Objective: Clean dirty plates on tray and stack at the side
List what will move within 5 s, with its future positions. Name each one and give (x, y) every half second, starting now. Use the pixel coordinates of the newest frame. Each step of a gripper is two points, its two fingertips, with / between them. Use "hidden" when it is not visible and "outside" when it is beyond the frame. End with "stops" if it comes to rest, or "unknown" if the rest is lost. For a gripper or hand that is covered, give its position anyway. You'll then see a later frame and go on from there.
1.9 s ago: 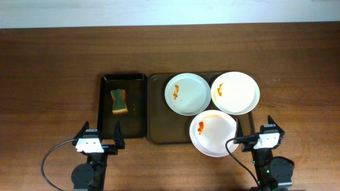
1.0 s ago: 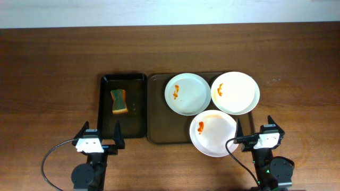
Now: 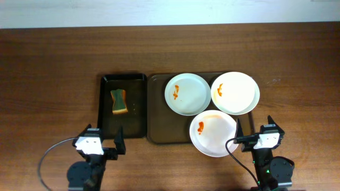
robot's left gripper: (91, 125)/(119, 125) (103, 90)/(129, 90) (115, 109)/(129, 107) (109, 99)/(132, 96) (120, 94)/(122, 94) (113, 107)/(131, 105) (112, 104)/(132, 102) (112, 105)/(132, 103) (112, 105)/(133, 102) (116, 103)/(129, 101) (121, 93)/(121, 93)
robot's right gripper: (239, 119)/(267, 116) (239, 119)/(268, 116) (239, 119)/(268, 116) (239, 119)/(268, 116) (239, 119)/(268, 116) (239, 119)/(268, 116) (246, 112)/(278, 108) (206, 92)/(218, 95) (206, 104)/(208, 105) (206, 102)/(206, 102) (202, 102)/(203, 102)

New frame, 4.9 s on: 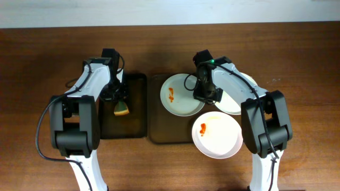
green and yellow sponge: (121, 103) (131, 85) (160, 87) (168, 98) (171, 102) (171, 96) (171, 89) (165, 77) (169, 72) (169, 80) (139, 88)
robot's left gripper: (123, 100)/(123, 100) (132, 79)/(132, 79) (175, 79)/(175, 79) (173, 93)/(173, 93) (170, 99)/(178, 101) (171, 103)/(171, 103) (169, 89)/(169, 89) (173, 62)/(173, 62) (179, 78)/(179, 78) (170, 77)/(170, 77) (130, 91)/(130, 91)

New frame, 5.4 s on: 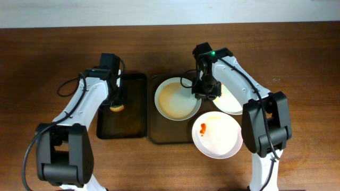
green and yellow sponge: (117, 101) (117, 101) (117, 101) (117, 101) (117, 101) (117, 101) (118, 101) (118, 101) (118, 100) (121, 106) (123, 107)
pale blue plate: (178, 99) (178, 96) (179, 82) (187, 76) (269, 88) (294, 100) (294, 106) stops
pale pink plate: (217, 135) (217, 135) (217, 135) (217, 135) (217, 135) (217, 135) (210, 130) (197, 122) (185, 114) stops
robot's left gripper: (118, 101)/(118, 101) (117, 101)/(118, 101) (117, 100)/(119, 99) (117, 99)/(119, 99) (117, 100)/(119, 99) (117, 100)/(119, 99) (118, 100)/(120, 100) (118, 100)/(120, 100) (119, 100)/(120, 100) (120, 107)/(128, 106) (121, 105)/(128, 104)
robot's right gripper: (198, 99)/(203, 99) (198, 102)/(198, 102) (204, 76)/(204, 76) (192, 71)/(193, 71) (309, 87)/(309, 87) (304, 87)/(313, 93) (234, 136)/(244, 139) (236, 144)/(236, 144) (206, 116)/(208, 116) (202, 114)/(215, 116) (200, 112)/(213, 113)

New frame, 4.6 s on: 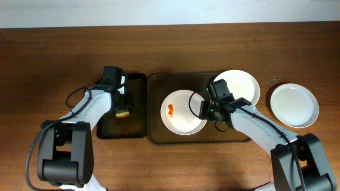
green and yellow sponge: (122, 107) (123, 107) (125, 99) (141, 91) (167, 105) (172, 107) (164, 95) (170, 100) hidden hidden (118, 106)
pale pink plate: (184, 112) (184, 112) (183, 112) (182, 113) (182, 113) (182, 113) (181, 113) (181, 113) (182, 113) (193, 106) (197, 95)
robot's left gripper: (117, 105)/(132, 104) (122, 105)/(128, 104) (122, 90)/(122, 90) (152, 88)/(152, 88) (182, 104)/(182, 104) (173, 105)/(173, 105) (161, 90)/(161, 90) (178, 104)/(178, 104) (167, 91)/(167, 91) (111, 94)/(111, 94) (117, 103)/(117, 103)
robot's right gripper: (201, 111)/(214, 113) (203, 113)/(210, 114) (206, 114)/(206, 114) (204, 115)/(204, 115) (204, 116)/(204, 116) (204, 116)/(204, 116) (204, 116)/(204, 116) (204, 116)/(204, 116) (204, 116)/(204, 116) (204, 118)/(205, 118) (223, 82)/(223, 82)

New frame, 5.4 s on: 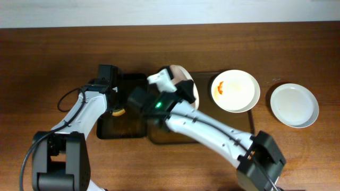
green and yellow sponge: (118, 106) (119, 105) (119, 106) (120, 107) (120, 106) (121, 106) (122, 107) (123, 108) (124, 101) (124, 90) (129, 91)
pale pink plate: (182, 89) (284, 102) (295, 102) (292, 102) stops
cream white plate: (235, 91) (235, 91) (235, 91) (215, 99) (202, 105) (198, 109) stops
robot's left gripper: (117, 103)/(117, 103) (118, 103)/(119, 103) (118, 103)/(120, 102) (116, 103)/(121, 102) (115, 98)/(124, 96) (119, 106)/(122, 106) (120, 112)/(122, 112) (118, 102)/(133, 100) (124, 106)/(126, 106) (124, 85)/(124, 85) (131, 86)/(131, 86)
robot's right gripper: (192, 82)/(192, 81) (334, 112)/(334, 112) (274, 87)/(289, 94) (252, 93)/(252, 93) (216, 105)/(226, 105) (217, 107)/(227, 106) (216, 107)/(227, 106) (219, 107)/(219, 107) (217, 108)/(222, 108) stops

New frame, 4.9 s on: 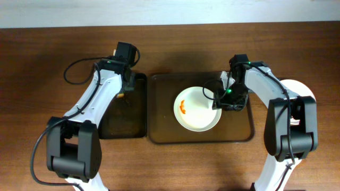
green and yellow sponge: (123, 89) (156, 99) (189, 109) (184, 104) (188, 94) hidden (138, 98) (114, 108) (138, 105) (195, 109) (188, 105)
robot's left gripper: (117, 84)/(117, 84) (186, 96)/(186, 96) (201, 109)/(201, 109) (187, 105)/(187, 105) (183, 89)/(183, 89) (164, 65)/(164, 65) (110, 92)/(110, 92) (112, 107)/(118, 105) (137, 90)/(137, 90) (197, 105)/(197, 105) (182, 96)/(182, 96)
robot's right gripper: (213, 108)/(225, 109) (219, 108)/(219, 108) (219, 108)/(219, 108) (219, 108)/(219, 108) (217, 107)/(217, 107) (217, 109)/(218, 109) (215, 108)/(221, 109) stops

